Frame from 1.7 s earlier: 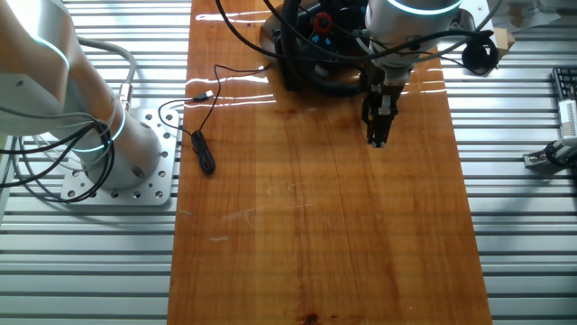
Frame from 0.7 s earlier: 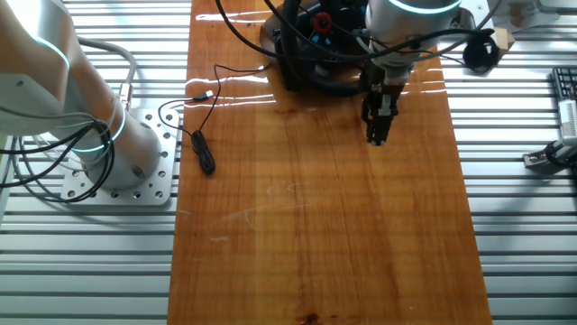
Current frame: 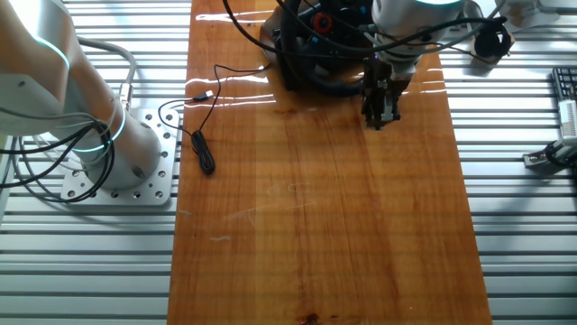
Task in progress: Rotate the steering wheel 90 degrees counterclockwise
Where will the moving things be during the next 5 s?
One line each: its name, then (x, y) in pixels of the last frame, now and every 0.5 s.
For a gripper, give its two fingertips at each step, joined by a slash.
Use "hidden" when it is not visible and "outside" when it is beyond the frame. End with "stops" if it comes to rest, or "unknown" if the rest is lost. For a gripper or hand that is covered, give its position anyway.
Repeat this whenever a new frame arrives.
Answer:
gripper: (366, 111)/(369, 129) (368, 120)/(368, 120) (368, 120)/(368, 120) (369, 119)/(369, 119) (375, 109)/(375, 109) (378, 94)/(378, 94) (378, 82)/(378, 82) (382, 65)/(382, 65) (379, 50)/(379, 50) (382, 45)/(382, 45) (380, 45)/(380, 45)

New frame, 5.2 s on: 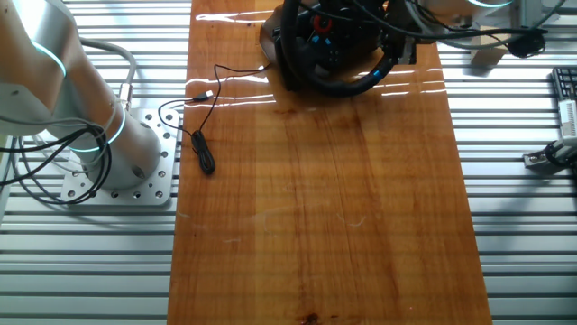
gripper: (381, 45)/(381, 45) (380, 45)/(380, 45) (381, 45)/(381, 45) (380, 45)/(380, 45) (384, 49)/(384, 49) (385, 48)/(385, 48) (377, 37)/(377, 37) (372, 13)/(372, 13) outside outside outside

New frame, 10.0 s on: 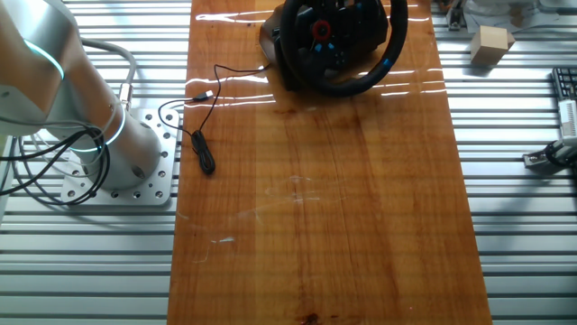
gripper: outside outside outside outside outside outside (309, 1)/(309, 1) (308, 2)/(308, 2) (309, 5)/(309, 5) (309, 7)/(309, 7) (309, 10)/(309, 10)

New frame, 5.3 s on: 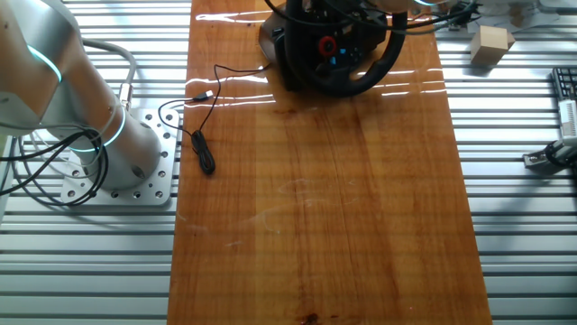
gripper: (309, 12)/(309, 12) (310, 15)/(310, 15) (310, 19)/(310, 19) (310, 22)/(310, 22) (310, 27)/(310, 27) (310, 31)/(310, 31) (311, 33)/(311, 33) (311, 34)/(311, 34) stops

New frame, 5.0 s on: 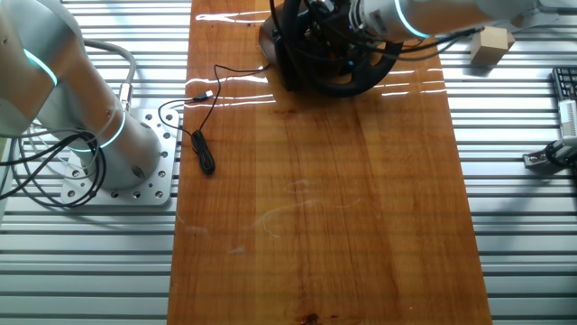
gripper: (309, 38)/(309, 38) (309, 40)/(309, 40) (310, 41)/(310, 41) (312, 42)/(312, 42) (311, 44)/(311, 44) (310, 48)/(310, 48) (310, 50)/(310, 50) (311, 52)/(311, 52) (308, 53)/(308, 53) stops

